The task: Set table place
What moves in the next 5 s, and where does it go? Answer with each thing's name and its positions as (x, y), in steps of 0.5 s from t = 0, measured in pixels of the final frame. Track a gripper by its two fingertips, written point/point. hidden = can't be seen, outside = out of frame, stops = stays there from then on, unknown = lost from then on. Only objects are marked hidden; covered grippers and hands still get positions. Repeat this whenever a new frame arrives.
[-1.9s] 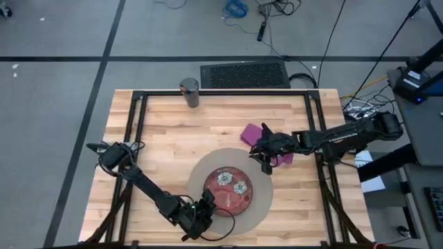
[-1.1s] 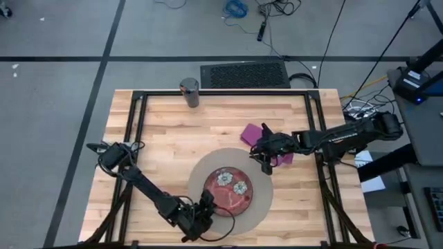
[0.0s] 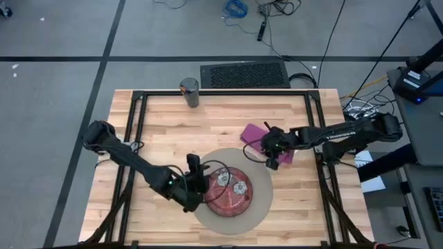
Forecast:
purple cloth napkin: (267, 145) (267, 145) (267, 145) (266, 146) (265, 146) (262, 146) (254, 147) (250, 147) (241, 147) (221, 156) (212, 165)
left gripper: (210, 176)/(210, 184) (208, 178)/(209, 184) (208, 178)/(208, 184) (207, 179)/(208, 185) (207, 179)/(207, 185) (207, 179)/(207, 185) (207, 176)/(207, 181) (203, 172)/(204, 178) (182, 157)/(183, 166) (167, 151)/(168, 160) (163, 155)/(165, 163)
right gripper: (262, 153)/(262, 142) (264, 154)/(264, 140) (264, 151)/(264, 140) (263, 150)/(263, 142) (261, 149)/(261, 144) (261, 147)/(261, 144) (261, 143)/(261, 141) (259, 142)/(259, 139) (248, 142)/(248, 140) (226, 147)/(226, 145) (216, 156)/(215, 154)

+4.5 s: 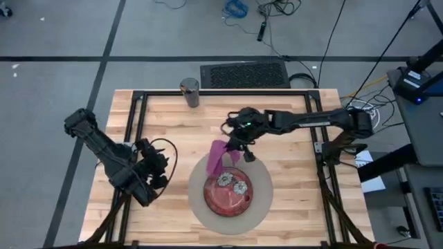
purple cloth napkin: (221, 156) (212, 165) (204, 174) (195, 183) (192, 183) (192, 180) (192, 170) (190, 160) (189, 155) (188, 152) (188, 151)
left gripper: (167, 151)/(168, 160) (163, 155)/(165, 163) (160, 158)/(162, 167) (156, 161)/(159, 171) (160, 161)/(164, 170) (169, 164)/(173, 173) (177, 165)/(181, 174) (181, 159)/(188, 167) (185, 149)/(195, 153) (186, 142)/(196, 146) (187, 143)/(193, 146)
right gripper: (226, 147)/(226, 145) (216, 156)/(215, 154) (206, 164)/(204, 162) (196, 172)/(194, 171) (198, 168)/(196, 166) (197, 165)/(195, 164) (195, 158)/(193, 156) (194, 149)/(191, 148) (193, 144)/(191, 143) stops

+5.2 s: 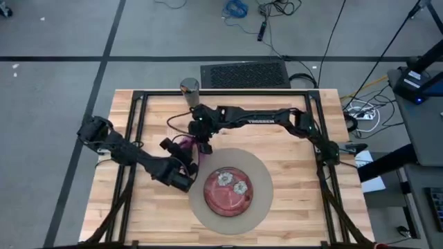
purple cloth napkin: (188, 151) (187, 152) (187, 152) (186, 153) (188, 156) (183, 159) (180, 161) (184, 163) (189, 166) (192, 167) (195, 169)
left gripper: (188, 145)/(192, 147) (184, 147)/(187, 148) (179, 149)/(181, 150) (174, 151)/(177, 153) (171, 158)/(173, 159) (164, 161)/(166, 163) (160, 167)/(162, 168) (165, 175)/(166, 176) (169, 179)/(171, 180) (171, 179)/(172, 180) (173, 178)/(174, 180)
right gripper: (195, 143)/(193, 142) (197, 146)/(195, 144) (199, 148)/(197, 147) (200, 150)/(198, 149) (202, 151)/(200, 150) (196, 149)/(194, 147) (191, 147)/(189, 146) (192, 151)/(190, 150) (196, 155)/(194, 154) (199, 157)/(197, 156) (201, 159)/(199, 158)

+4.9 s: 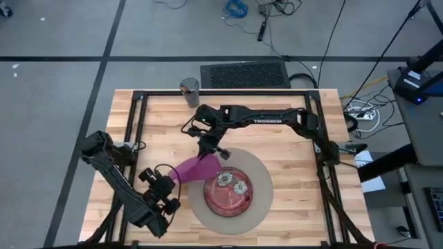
left gripper: (172, 178)/(174, 180) (175, 177)/(176, 179) (177, 176)/(178, 177) (178, 173)/(179, 175) (179, 170)/(180, 171) (178, 169)/(180, 171) (178, 170)/(180, 172) (177, 172)/(179, 173) (178, 170)/(180, 172) stops
right gripper: (201, 159)/(199, 158) (201, 158)/(199, 157) (202, 157)/(200, 156) (198, 153)/(196, 152) (199, 150)/(197, 148) (202, 149)/(200, 148) (208, 156)/(206, 155) (212, 160)/(204, 156) (212, 160)/(206, 157) stops

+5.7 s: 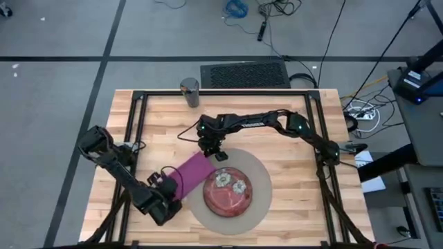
purple cloth napkin: (188, 177) (188, 178) (188, 178) (188, 178) (188, 177) (185, 175) (185, 175) (186, 175) (185, 174) (182, 172) (178, 172)
left gripper: (167, 179)/(170, 181) (167, 180)/(169, 181) (167, 181)/(169, 182) (167, 181)/(169, 182) (167, 181)/(170, 183) (167, 181)/(173, 186) (171, 175)/(179, 179) (182, 167)/(189, 174) (190, 162)/(194, 169) (187, 159)/(190, 166) (182, 159)/(186, 166)
right gripper: (208, 158)/(204, 156) (207, 159)/(203, 157) (206, 161)/(202, 160) (206, 166)/(202, 165) (201, 162)/(198, 162) (193, 154)/(189, 153) (200, 152)/(197, 151) (210, 153)/(207, 153) (217, 156)/(213, 155) (222, 159)/(219, 158) (227, 157)/(224, 156)

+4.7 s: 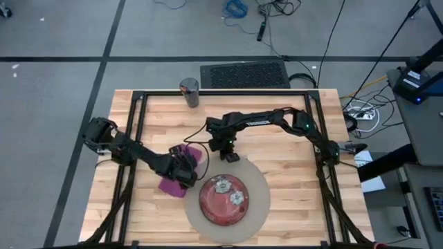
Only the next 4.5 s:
red floral plate: (224, 200) (225, 194) (227, 187) (228, 183) stops
round gray placemat: (227, 199) (228, 193) (230, 188) (230, 183) stops
left gripper: (184, 158)/(188, 165) (181, 160)/(184, 166) (180, 159)/(183, 166) (174, 159)/(179, 166) (166, 168)/(170, 174) (166, 175)/(169, 181) (167, 178)/(170, 184) (168, 176)/(171, 182) (168, 159)/(171, 168) (168, 132)/(171, 140)
right gripper: (224, 160)/(221, 159) (229, 155)/(225, 154) (232, 149)/(229, 149) (231, 146)/(228, 146) (227, 151)/(223, 151) (226, 158)/(222, 157) (225, 160)/(221, 160) (225, 160)/(220, 160) (230, 141)/(222, 139) (234, 136)/(227, 130)

